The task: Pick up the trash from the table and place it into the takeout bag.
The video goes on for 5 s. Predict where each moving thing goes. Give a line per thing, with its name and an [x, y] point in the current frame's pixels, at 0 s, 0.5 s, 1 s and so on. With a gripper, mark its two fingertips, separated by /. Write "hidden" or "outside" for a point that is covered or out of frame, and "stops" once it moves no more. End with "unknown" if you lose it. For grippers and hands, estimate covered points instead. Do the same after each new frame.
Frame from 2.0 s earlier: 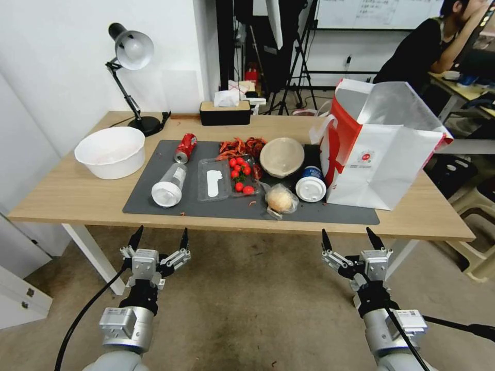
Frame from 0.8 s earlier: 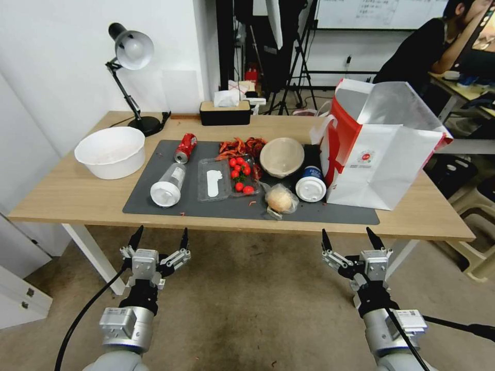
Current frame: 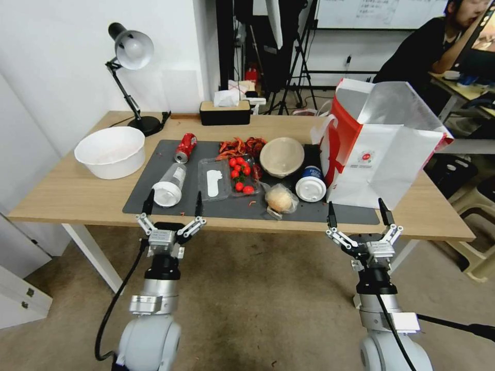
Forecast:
blue paper cup with white lid: [311, 184] [311, 184] [311, 184] [311, 184] [312, 183] [311, 183] [324, 158] [346, 116] [367, 75] hidden hidden
robot's left gripper: [155, 190]/[200, 193] [166, 176]/[214, 182] [169, 179]/[215, 185] stops
robot's right gripper: [378, 200]/[330, 204] [377, 198]/[328, 203] [374, 193]/[328, 195] [346, 177]/[309, 176] [329, 183]/[295, 181] [329, 184]/[297, 180] [321, 187]/[299, 184] [300, 162]/[279, 164] [386, 89]/[358, 87] [408, 90]/[385, 84] [408, 94]/[375, 87]

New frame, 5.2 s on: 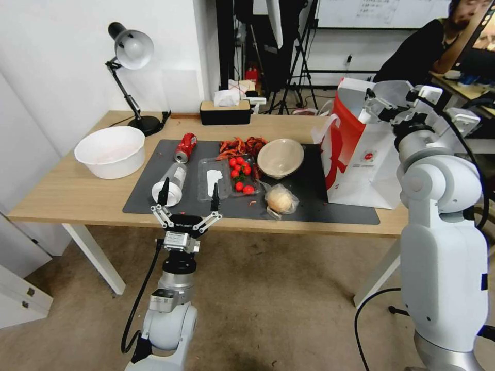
bun in plastic wrapper: [280, 200] [280, 200] [280, 200] [280, 200] [280, 200] [280, 200] [279, 199] [279, 184] [326, 139] [407, 93] [419, 94]
robot's left gripper: [170, 179]/[216, 185] [169, 180]/[215, 186] [170, 180]/[217, 186] [167, 182]/[213, 187] [171, 180]/[216, 185] [167, 182]/[213, 187] [170, 181]/[215, 186] [169, 182]/[215, 187] [171, 183]/[218, 189] [172, 187]/[220, 194] [174, 188]/[222, 195]
robot's right gripper: [410, 97]/[371, 88] [401, 80]/[349, 83] [393, 162]/[343, 164] [363, 210]/[325, 208] [327, 183]/[293, 185] [294, 189]/[264, 195] [291, 194]/[268, 200] [281, 195]/[274, 197] [328, 115]/[324, 116] [447, 93]/[443, 92] [423, 94]/[420, 94]

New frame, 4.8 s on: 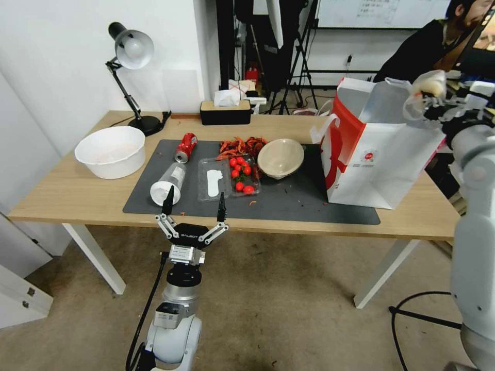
bun in plastic wrapper: [425, 92] [411, 98] hidden hidden hidden hidden hidden hidden hidden hidden hidden
beige bowl: [280, 158] [280, 158] [280, 158] [280, 158] [280, 158] [280, 158] [280, 158] [280, 158] [280, 158] [277, 156] [282, 140]
robot's right gripper: [432, 90]/[429, 90] [415, 100]/[411, 100] [428, 99]/[401, 95] [444, 86]/[397, 84] [407, 136]/[358, 143] [377, 185]/[340, 185] [348, 185]/[318, 178] [301, 172]/[279, 157] [298, 176]/[277, 160] [288, 167]/[278, 160] [287, 161]/[285, 159]

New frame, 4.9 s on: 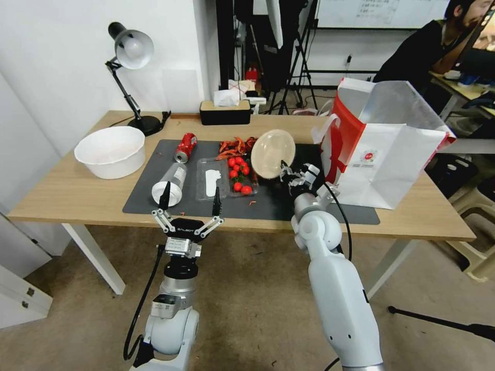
beige bowl: [273, 154] [317, 87] [370, 46] [400, 58] [385, 78] hidden hidden hidden hidden hidden hidden
robot's left gripper: [171, 183]/[217, 189] [172, 183]/[218, 189] [174, 183]/[222, 189] [174, 182]/[221, 188] [174, 182]/[221, 188] [171, 181]/[218, 187] [171, 181]/[217, 187] [170, 173]/[214, 178] [172, 153]/[208, 159] [167, 158]/[201, 164] [154, 180]/[187, 185]
robot's right gripper: [286, 164]/[283, 162] [305, 110]/[304, 110] [438, 38]/[437, 37] [420, 74]/[420, 74] [420, 84]/[406, 78] [431, 73]/[382, 76] [404, 168]/[361, 167] [387, 188]/[349, 185] [384, 185]/[345, 182] [382, 186]/[344, 183] [380, 186]/[341, 182]

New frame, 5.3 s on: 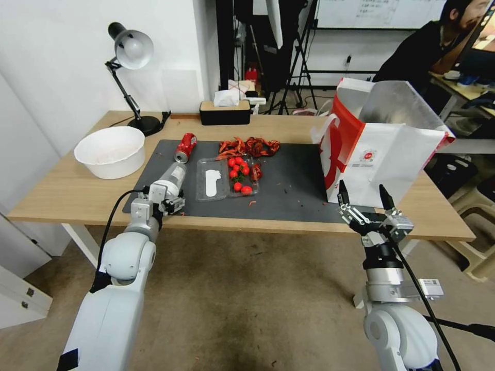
clear plastic cup with white lid: [169, 185] [190, 153] [255, 91] [329, 67] [379, 75] hidden hidden hidden hidden hidden hidden
robot's left gripper: [155, 189]/[182, 192] [162, 167]/[186, 169] [238, 98]/[264, 107] [301, 57]/[330, 69] [374, 75]/[401, 90] [370, 85]/[396, 99] [363, 81]/[401, 100] outside/[353, 7] [202, 119]/[242, 124] [185, 181]/[221, 180] [192, 171]/[229, 173]
robot's right gripper: [380, 185]/[342, 182] [380, 186]/[342, 182] [374, 191]/[335, 189] [375, 195]/[336, 192] [380, 198]/[340, 195] [385, 197]/[344, 193] [386, 196]/[346, 192] [387, 190]/[346, 186] [388, 189]/[346, 186] stops

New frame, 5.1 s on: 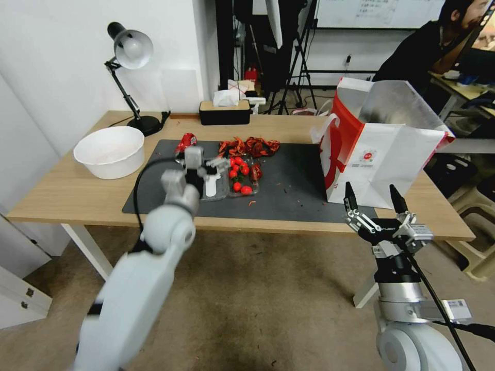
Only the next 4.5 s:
red soda can: [186, 148] [186, 147] [186, 147] [229, 122] [300, 82] [360, 67] [392, 92] hidden hidden hidden
robot's left gripper: [195, 163]/[231, 165] [183, 140]/[213, 142] [172, 151]/[195, 151] [177, 152]/[191, 152] [259, 64]/[278, 68] [365, 83]/[386, 93] [371, 94]/[390, 104] [356, 92]/[393, 110] [264, 13]/[309, 23] [198, 135]/[236, 141]
robot's right gripper: [391, 186]/[348, 184] [393, 186]/[350, 184] [392, 184]/[349, 182] [392, 184]/[350, 181] [396, 182]/[353, 179] [410, 183]/[365, 178] [410, 181]/[366, 175] [411, 181]/[367, 176] [414, 177]/[368, 173] [410, 183]/[364, 179]

